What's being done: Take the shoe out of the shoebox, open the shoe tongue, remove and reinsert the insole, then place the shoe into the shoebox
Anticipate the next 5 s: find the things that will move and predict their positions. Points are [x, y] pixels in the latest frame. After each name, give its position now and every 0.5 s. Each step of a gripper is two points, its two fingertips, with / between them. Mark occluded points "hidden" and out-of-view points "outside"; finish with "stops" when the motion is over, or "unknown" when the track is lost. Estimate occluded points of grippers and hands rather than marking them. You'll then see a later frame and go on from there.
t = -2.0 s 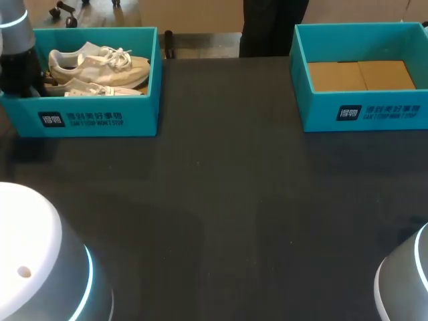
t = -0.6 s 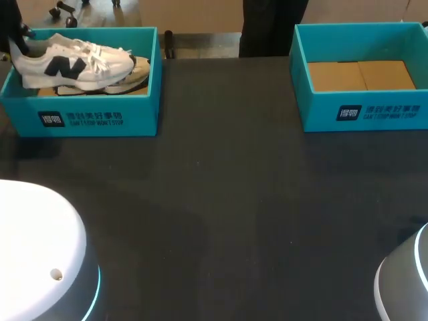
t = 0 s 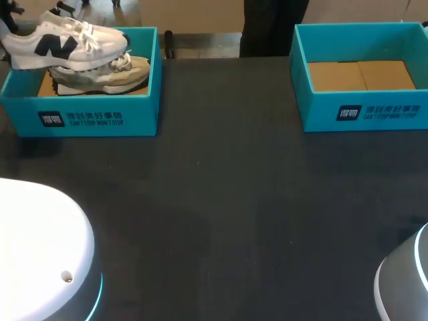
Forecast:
white sneaker with black logo: [65, 44] [64, 41] [77, 47] [91, 55] [119, 74] [158, 98] [194, 132] [216, 165] [228, 191] [236, 209] [238, 215]
robot's left gripper: [10, 42]/[3, 40] [10, 39]/[2, 37] [16, 41]/[8, 40] [35, 55]/[27, 53] [58, 74]/[49, 73] [97, 98]/[87, 96] [130, 130]/[120, 128] [153, 173]/[143, 171] [167, 192]/[158, 191] [178, 209]/[170, 207] [182, 215]/[174, 213]

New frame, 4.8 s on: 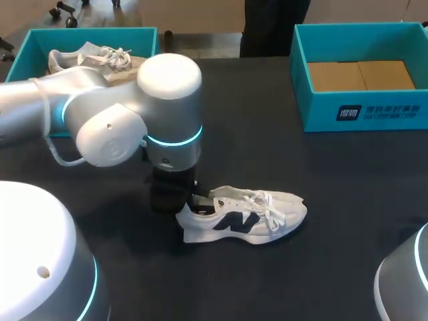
robot's left gripper: [182, 213]/[174, 211] [177, 216]/[169, 214] [180, 217]/[161, 213] [190, 203]/[154, 203] [171, 189]/[135, 198] [157, 182]/[124, 198] [151, 192]/[117, 210] [152, 184]/[121, 209] [148, 184]/[128, 212] [149, 190]/[137, 219] [145, 195]/[138, 224]

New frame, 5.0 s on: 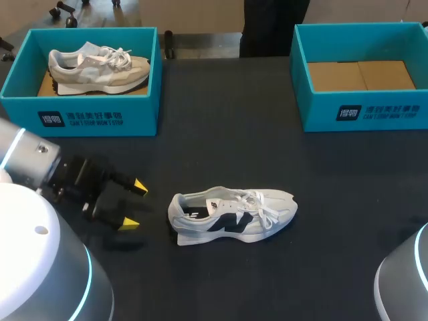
white sneaker with black logo: [232, 216] [232, 216] [232, 216] [232, 216] [232, 216] [232, 216] [232, 216] [232, 216] [232, 216] [229, 214] [223, 211]
robot's left gripper: [145, 195]/[138, 224] [144, 195]/[138, 225] [146, 197]/[141, 226] [151, 201]/[146, 231] [158, 207]/[155, 237] [171, 205]/[169, 235] [182, 205]/[182, 235] [190, 207]/[191, 237] [192, 207]/[195, 237] [190, 206]/[192, 234] [181, 201]/[181, 228]

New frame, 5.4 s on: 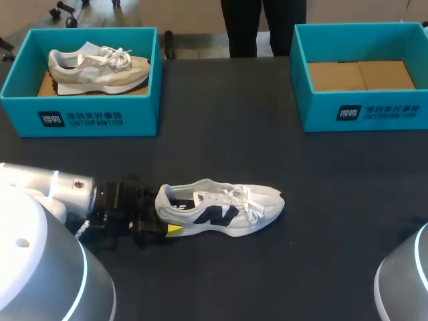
robot's right gripper: outside [419, 168]/outside [381, 163]/[411, 147] [379, 157]/[414, 149] [334, 167]/[376, 167] [293, 180]/[334, 177] [259, 182]/[297, 175] [233, 187]/[271, 180] [219, 188]/[256, 182] [199, 189]/[236, 182] [189, 194]/[226, 185]

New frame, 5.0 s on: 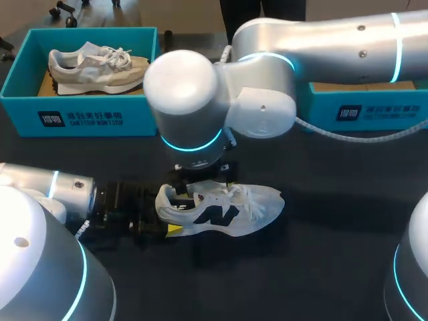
robot's right gripper: [189, 194]/[225, 185] [186, 197]/[221, 188] [192, 200]/[226, 190] [201, 202]/[234, 191] [211, 197]/[244, 186] [231, 187]/[243, 183] [253, 184]/[254, 184] [261, 194]/[262, 194] [259, 196]/[275, 193] [229, 187]/[263, 174] [210, 181]/[239, 156]

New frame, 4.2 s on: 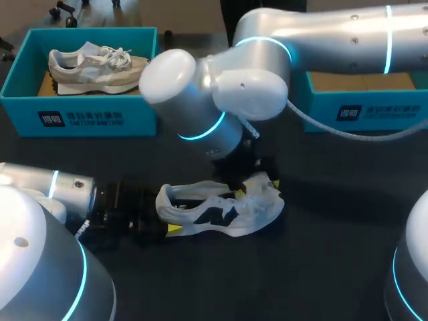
robot's right gripper: [250, 193]/[275, 186] [220, 184]/[254, 168] [203, 181]/[228, 152] [193, 186]/[202, 163] [204, 175]/[204, 175] [194, 185]/[194, 185] [193, 190]/[193, 190] [195, 192]/[195, 192] [198, 202]/[198, 202] [199, 207]/[199, 198] [196, 209]/[196, 198]

